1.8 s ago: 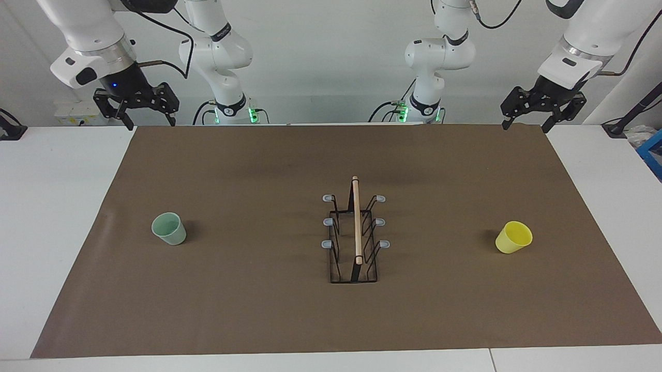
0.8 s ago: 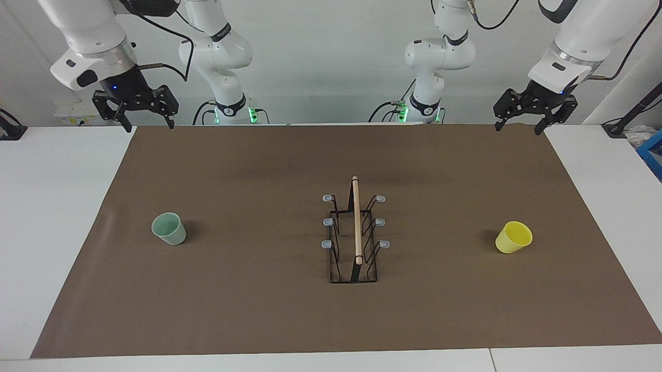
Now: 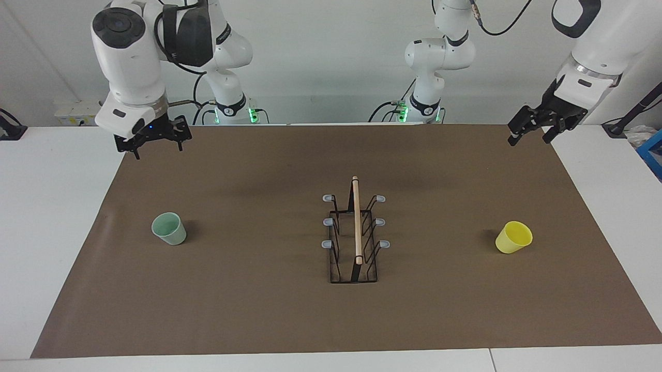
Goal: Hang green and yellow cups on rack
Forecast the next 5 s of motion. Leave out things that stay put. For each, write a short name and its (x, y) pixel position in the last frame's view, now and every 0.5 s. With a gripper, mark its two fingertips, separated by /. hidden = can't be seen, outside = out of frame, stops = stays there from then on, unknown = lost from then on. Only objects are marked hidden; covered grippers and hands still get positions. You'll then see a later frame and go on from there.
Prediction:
robot's left gripper: (513, 142)/(546, 139) (526, 172)/(542, 161) (545, 203)/(538, 183) (556, 220)/(539, 195) (562, 236)/(542, 211) (560, 247)/(540, 222) (545, 252)/(526, 227) (532, 247)/(511, 224) (529, 252)/(503, 232) (525, 256)/(499, 236) (523, 258)/(499, 240)
robot's right gripper: (139, 155)/(178, 148) (143, 171)/(177, 158) (142, 190)/(165, 169) (163, 205)/(175, 181) (176, 228)/(182, 204) (183, 236)/(187, 214) (186, 239)/(187, 218) (179, 244)/(179, 222) (168, 246)/(168, 225) (162, 245)/(162, 229) (162, 245)/(162, 231)

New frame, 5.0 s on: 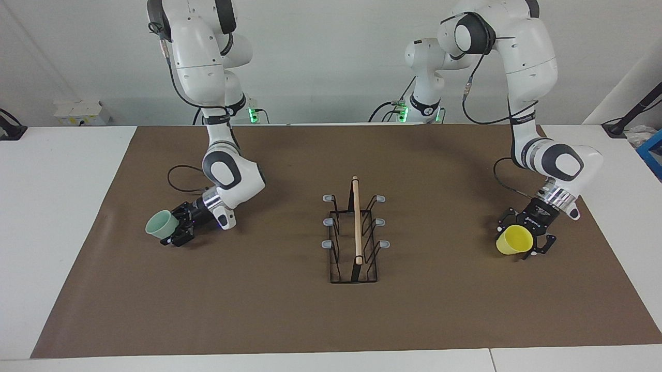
green cup: (162, 225) (165, 223) (164, 224) (165, 221) (175, 207) (205, 204) (243, 206) (280, 202) (297, 189) (309, 180) (316, 173)
yellow cup: (514, 240) (524, 244) (539, 236) (548, 225) (535, 209) (502, 206) (464, 207) (431, 211) (407, 207) (399, 207) (396, 209)
robot's left gripper: (524, 258)/(498, 240) (529, 261)/(508, 247) (551, 254)/(530, 239) (567, 239)/(548, 224) (538, 227)/(530, 212) (501, 219)/(505, 206) (463, 226)/(474, 217) (428, 223)/(444, 219) (399, 217)/(416, 217) (391, 215)/(408, 216) (390, 222)/(407, 223)
robot's right gripper: (162, 245)/(162, 231) (164, 242)/(166, 228) (162, 246)/(167, 230) (171, 242)/(184, 226) (179, 219)/(197, 205) (214, 213)/(235, 203) (236, 218)/(259, 206) (277, 221)/(299, 207) (300, 208)/(321, 194) (313, 198)/(334, 184) (312, 192)/(331, 176)

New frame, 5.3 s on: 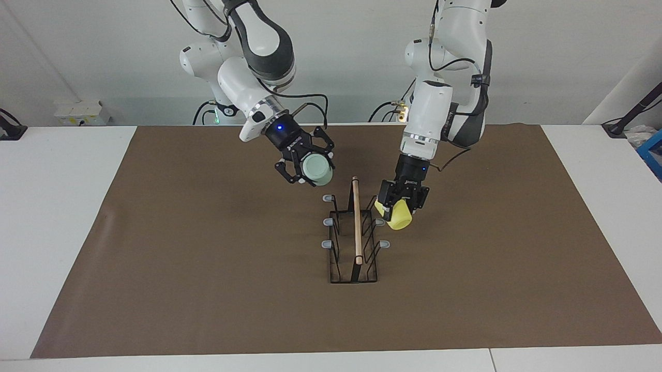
green cup: (318, 169) (321, 171) (322, 176) (327, 184) (328, 189) (331, 196) (333, 202) (332, 205) stops
yellow cup: (394, 212) (392, 207) (393, 200) (387, 194) (380, 196) (377, 206) stops
robot's left gripper: (388, 222)/(405, 222) (386, 215)/(404, 214) (383, 205)/(402, 203) (380, 204)/(399, 202) (376, 200)/(396, 198) (380, 197)/(407, 192) (415, 197)/(445, 191) (462, 173)/(497, 172) (503, 149)/(541, 150) (506, 143)/(543, 144) (505, 138)/(542, 139)
robot's right gripper: (317, 188)/(335, 171) (322, 188)/(338, 171) (326, 195)/(341, 178) (330, 201)/(344, 184) (330, 203)/(345, 186) (334, 211)/(347, 194) (336, 217)/(348, 200) (328, 220)/(347, 196) (324, 221)/(344, 199) (313, 223)/(334, 203) (299, 219)/(322, 202)

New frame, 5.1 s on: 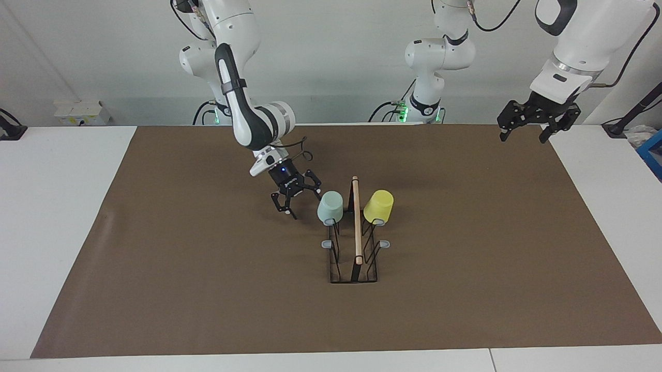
robot's right gripper: (298, 218)/(321, 202) (282, 219)/(305, 204) (254, 232)/(275, 218) (233, 241)/(249, 227) (207, 228)/(218, 206) (198, 195)/(213, 168) (202, 170)/(227, 146) (185, 153)/(220, 142) (165, 144)/(201, 136) (167, 138)/(204, 133) (166, 138)/(204, 133)

